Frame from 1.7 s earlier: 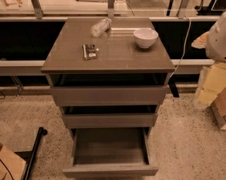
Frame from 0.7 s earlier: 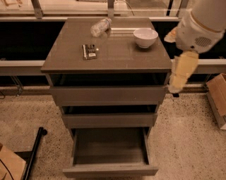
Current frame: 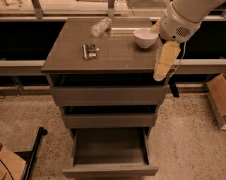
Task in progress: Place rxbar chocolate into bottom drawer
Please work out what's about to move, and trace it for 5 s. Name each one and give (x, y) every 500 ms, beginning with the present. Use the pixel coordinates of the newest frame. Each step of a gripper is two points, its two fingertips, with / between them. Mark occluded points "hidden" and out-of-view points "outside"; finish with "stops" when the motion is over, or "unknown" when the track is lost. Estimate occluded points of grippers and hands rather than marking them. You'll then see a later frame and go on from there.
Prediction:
robot gripper with yellow fingers: (158, 79)/(151, 31) (142, 71)/(141, 28) (126, 63)/(130, 27) (114, 58)/(119, 28) (106, 58)/(111, 31) (98, 59)/(104, 33) (94, 59)/(102, 34) (90, 59)/(98, 35) (82, 59)/(91, 36) (80, 62)/(90, 41) (79, 60)/(88, 43)

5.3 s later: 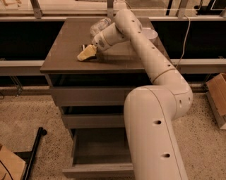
black rxbar chocolate bar: (90, 52) (89, 51) (88, 51) (88, 50) (88, 50) (88, 50) (88, 50) (88, 50) (88, 51) (85, 53) (84, 51)
robot gripper with yellow fingers: (79, 59)/(87, 44) (80, 57)/(86, 45) (81, 56)/(85, 46) (82, 55)/(85, 47) (82, 55)/(85, 47) (82, 55)/(85, 47) (82, 54)/(85, 47) (82, 54)/(85, 47) (80, 58)/(87, 45) (80, 57)/(84, 47) (81, 54)/(83, 46)

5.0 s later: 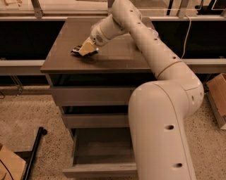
black rxbar chocolate bar: (84, 51) (85, 48) (88, 50) (93, 64) (101, 84) (112, 100) (114, 107) (114, 108) (115, 114) (120, 123) (121, 127)
robot gripper with yellow fingers: (81, 54)/(83, 46) (81, 51)/(83, 43) (84, 53)/(86, 44) (91, 69)/(92, 57) (101, 90)/(101, 76) (112, 105)/(112, 93) (113, 111)/(114, 101) (113, 112)/(113, 102) (115, 118)/(115, 107) (119, 127)/(119, 116) (120, 130)/(119, 120)

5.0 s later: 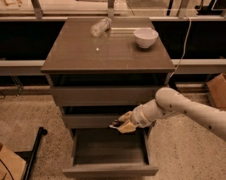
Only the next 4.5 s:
black rxbar chocolate bar: (121, 127) (119, 127) (116, 128) (116, 136) (115, 141) (114, 144) (112, 148) (114, 150) (117, 155) (121, 159)
robot gripper with yellow fingers: (120, 130)/(119, 120) (118, 131)/(117, 120) (115, 133)/(115, 122) (116, 140)/(115, 131) (115, 145)/(114, 136) (113, 147)/(113, 139) (112, 151)/(112, 142) (113, 153)/(112, 145) (114, 155)/(115, 144) (115, 155)/(117, 143)

